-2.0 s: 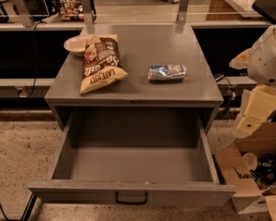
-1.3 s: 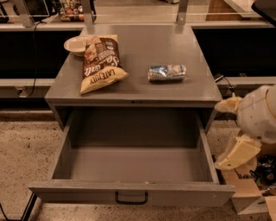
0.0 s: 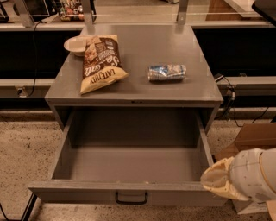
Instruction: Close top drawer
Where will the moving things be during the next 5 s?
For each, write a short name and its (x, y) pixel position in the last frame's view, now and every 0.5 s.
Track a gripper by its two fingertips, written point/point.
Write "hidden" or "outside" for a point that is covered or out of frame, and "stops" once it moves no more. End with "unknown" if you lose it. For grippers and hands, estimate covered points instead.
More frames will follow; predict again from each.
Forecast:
grey top drawer with black handle: (133, 157) (133, 157) (133, 157) (133, 157) (133, 157) (133, 157) (133, 156) (133, 153) (134, 151) (134, 146) (134, 141)
white gripper with yellow fingers: (201, 179)/(203, 185) (201, 190)/(201, 195) (202, 195)/(202, 200) (201, 205)/(202, 210) (198, 212)/(198, 216) (194, 213)/(194, 217) (188, 207)/(187, 212) (179, 199)/(179, 204) (171, 192)/(171, 196) (168, 181)/(168, 186) (165, 171)/(165, 175)

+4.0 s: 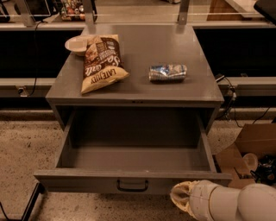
grey top drawer with black handle: (134, 151) (134, 146) (134, 141) (134, 138) (134, 136) (134, 134) (134, 133) (134, 131) (134, 130) stops
white gripper with yellow fingers: (171, 192)/(171, 196) (168, 181)/(168, 186) (165, 171)/(165, 175) (163, 159)/(163, 164) (164, 152)/(163, 156) (165, 148)/(164, 152) (162, 146)/(161, 150) (158, 144)/(158, 147) (158, 142)/(157, 146) (158, 141)/(157, 144) (158, 139)/(157, 142)

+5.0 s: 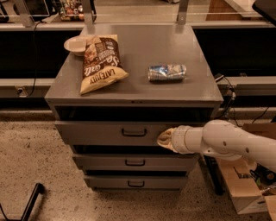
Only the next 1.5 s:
white gripper with yellow fingers: (158, 139)/(157, 142) (157, 138)/(157, 141) (160, 146)/(160, 150) (168, 154)/(168, 158)

